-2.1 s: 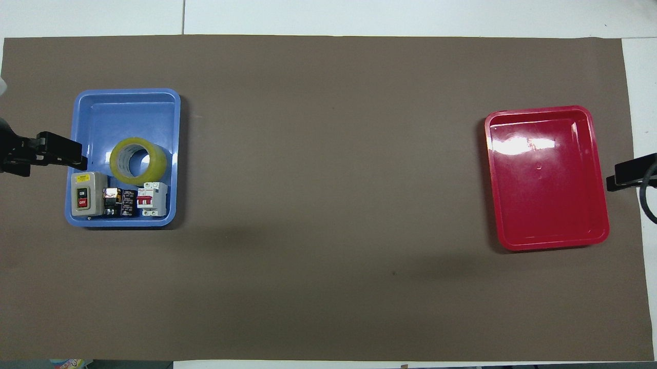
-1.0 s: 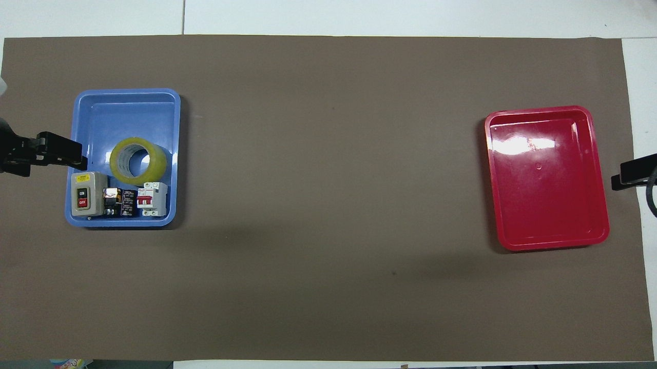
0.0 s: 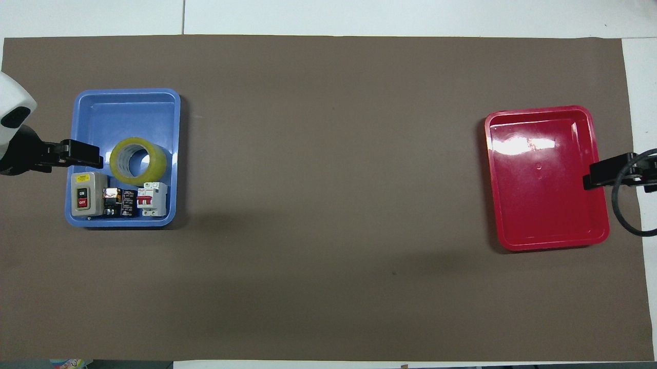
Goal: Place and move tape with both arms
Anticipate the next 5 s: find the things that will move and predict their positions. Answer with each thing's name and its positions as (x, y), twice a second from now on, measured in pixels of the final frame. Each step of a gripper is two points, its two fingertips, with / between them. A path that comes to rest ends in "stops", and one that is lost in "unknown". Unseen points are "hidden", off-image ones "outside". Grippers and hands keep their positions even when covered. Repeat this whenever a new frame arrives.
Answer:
yellow tape roll: (138, 161) (138, 161) (138, 161) (138, 161) (138, 161) (133, 153) (130, 136) (242, 136) (334, 144) (378, 163) (376, 181)
robot's left gripper: (96, 161)/(47, 165) (118, 149)/(77, 152) (125, 144)/(88, 148) (132, 153)/(96, 156) (133, 158)/(107, 160) (118, 151)/(110, 152) (117, 137)/(108, 138) (230, 138)/(221, 141) (322, 149)/(314, 153) (373, 168)/(365, 174) (367, 188)/(359, 192)
robot's right gripper: (646, 185)/(588, 182) (601, 173)/(547, 176) (536, 168)/(485, 172) (485, 166)/(439, 169) (487, 167)/(441, 170) (483, 168)/(437, 171) (485, 168)/(439, 170) (515, 160)/(470, 158) (538, 158)/(492, 152) (542, 157)/(496, 152) (571, 154)/(526, 151)

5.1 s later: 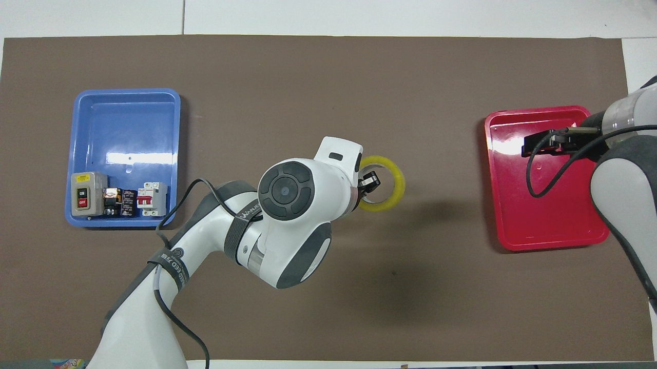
yellow tape roll: (376, 183) (356, 188) (347, 189) (347, 189) (347, 189) (347, 189) (347, 189) (347, 189) (347, 189) (346, 189) (379, 183)
robot's left gripper: (362, 189)/(354, 194) (340, 190)/(333, 193) (334, 189)/(323, 194) (291, 171)/(250, 185) (181, 170)/(133, 180) (89, 153)/(38, 166) (65, 158)/(13, 169) (73, 158)/(20, 169) (88, 157)/(35, 165) (84, 154)/(31, 162) (78, 154)/(24, 162)
robot's right gripper: (570, 154)/(525, 151) (567, 155)/(522, 152) (563, 155)/(518, 152) (552, 156)/(508, 155) (463, 159)/(418, 158) (398, 164)/(358, 165) (381, 170)/(344, 173) (385, 175)/(352, 177) (386, 182)/(356, 184) (376, 188)/(358, 189) (383, 182)/(375, 182)

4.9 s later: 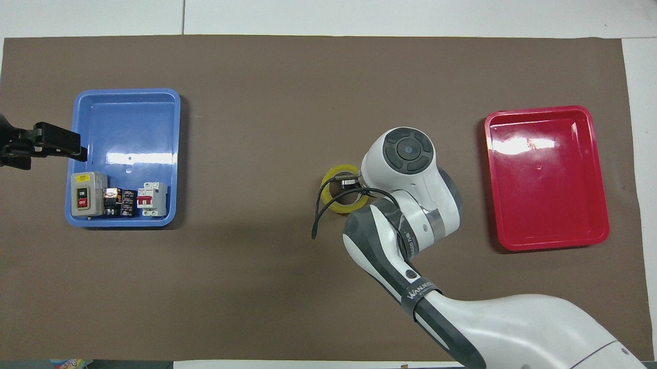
yellow tape roll: (345, 189) (464, 169) (550, 164) (561, 162) (538, 165) stops
robot's left gripper: (80, 154)/(26, 162) (78, 154)/(24, 162) (78, 154)/(24, 162) (76, 153)/(22, 162) (66, 152)/(10, 156) stops
robot's right gripper: (369, 187)/(361, 188) (482, 164)/(473, 165) (589, 161)/(580, 163) (589, 158)/(579, 159) (563, 161)/(554, 162) (568, 161)/(550, 163) (601, 149)/(560, 154) (640, 175)/(588, 174) outside/(638, 203) outside outside

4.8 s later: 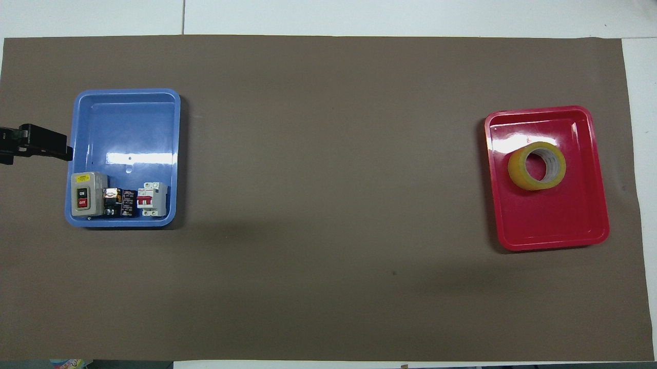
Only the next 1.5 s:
robot's right gripper: outside outside/(656, 175) outside/(626, 174) outside/(611, 176)

